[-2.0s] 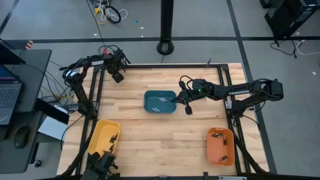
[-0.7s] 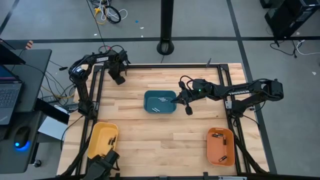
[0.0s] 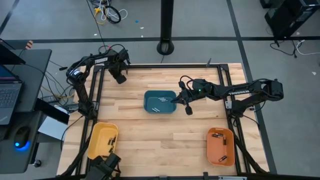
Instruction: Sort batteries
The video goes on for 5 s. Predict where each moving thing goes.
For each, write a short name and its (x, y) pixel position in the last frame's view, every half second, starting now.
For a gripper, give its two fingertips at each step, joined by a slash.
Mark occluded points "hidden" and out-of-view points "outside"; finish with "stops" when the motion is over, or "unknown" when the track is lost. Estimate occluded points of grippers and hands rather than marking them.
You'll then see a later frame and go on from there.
robot's left gripper: (114, 77)/(116, 79) (119, 71)/(122, 73) (117, 71)/(121, 73) (117, 71)/(121, 73) (115, 77)/(118, 79) (118, 75)/(119, 76) (116, 76)/(117, 77) (114, 72)/(117, 75) (115, 73)/(118, 76) (114, 75)/(117, 78) (114, 76)/(115, 76)

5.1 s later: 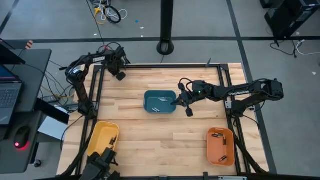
white battery: (114, 77) (114, 78) (114, 81) (115, 82) hidden (118, 84) (118, 84) hidden hidden hidden hidden
robot's left gripper: (114, 75)/(115, 75) (114, 75)/(114, 75) (115, 77)/(117, 80) (117, 78)/(120, 81) (117, 79)/(119, 82) (119, 80)/(121, 84) (122, 81)/(123, 85) (121, 83)/(121, 87) stops

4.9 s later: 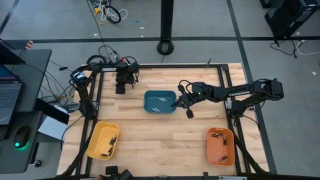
robot's left gripper: (119, 83)/(119, 86) (120, 80)/(121, 83) (108, 81)/(109, 83) (112, 84)/(112, 84) (117, 86)/(117, 86) (126, 91)/(128, 93) (132, 92)/(136, 97) (133, 91)/(136, 97) (130, 93)/(131, 100) (130, 94)/(130, 99) (135, 90)/(135, 96)

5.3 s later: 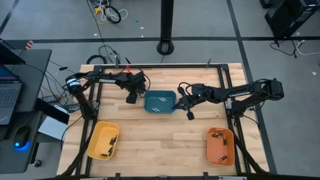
teal bin: (160, 102) (160, 102) (160, 102) (160, 102) (160, 102) (160, 102) (160, 102) (158, 109) (156, 116) stops
robot's left gripper: (138, 90)/(136, 95) (137, 93)/(137, 97) (137, 96)/(137, 97) (135, 95)/(135, 95) (136, 89)/(136, 89) (140, 90)/(140, 90) (146, 87)/(146, 87) (143, 84)/(143, 84) (142, 84)/(142, 84) (142, 84)/(142, 84) (143, 91)/(143, 91)
robot's right gripper: (172, 109)/(172, 109) (172, 109)/(172, 109) (172, 109)/(172, 109) (172, 109)/(172, 109) (172, 109)/(172, 109) (171, 102)/(171, 101) (166, 94)/(166, 94) (161, 92)/(161, 92) (159, 101)/(159, 100) (164, 94)/(164, 92) (160, 93)/(161, 88)

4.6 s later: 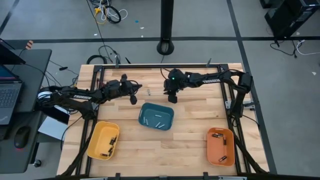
robot's left gripper: (142, 85)/(142, 85) (142, 93)/(142, 93) (147, 93)/(147, 93) (152, 91)/(152, 91) stops
robot's right gripper: (164, 94)/(164, 91) (160, 92)/(161, 88) (162, 93)/(163, 89) (162, 92)/(163, 88) (164, 89)/(168, 86) (169, 91)/(172, 89) (171, 89)/(172, 89) (172, 85)/(172, 84) (171, 92)/(171, 91) (196, 110)/(198, 105) (196, 100)/(197, 95)

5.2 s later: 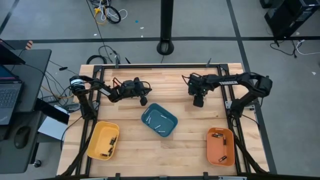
teal bin: (159, 120) (159, 120) (159, 120) (159, 120) (159, 120) (161, 119) (167, 112) (167, 109) (167, 108) (165, 108) (165, 108)
robot's left gripper: (152, 89)/(152, 90) (152, 89)/(152, 90) (152, 89)/(152, 90) (152, 89)/(152, 89) (152, 87)/(152, 87) (146, 79)/(146, 79) (142, 78)/(142, 79) (144, 85)/(144, 85) (147, 109)/(147, 109) (145, 112)/(145, 112) (144, 110)/(144, 110)
robot's right gripper: (197, 99)/(197, 95) (196, 98)/(196, 97) (195, 99)/(195, 98) (190, 99)/(190, 98) (168, 107)/(168, 105) (164, 118)/(164, 117) (167, 105)/(167, 104) (164, 104)/(165, 101) (185, 107)/(185, 106) (184, 113)/(184, 112) (185, 108)/(185, 108)

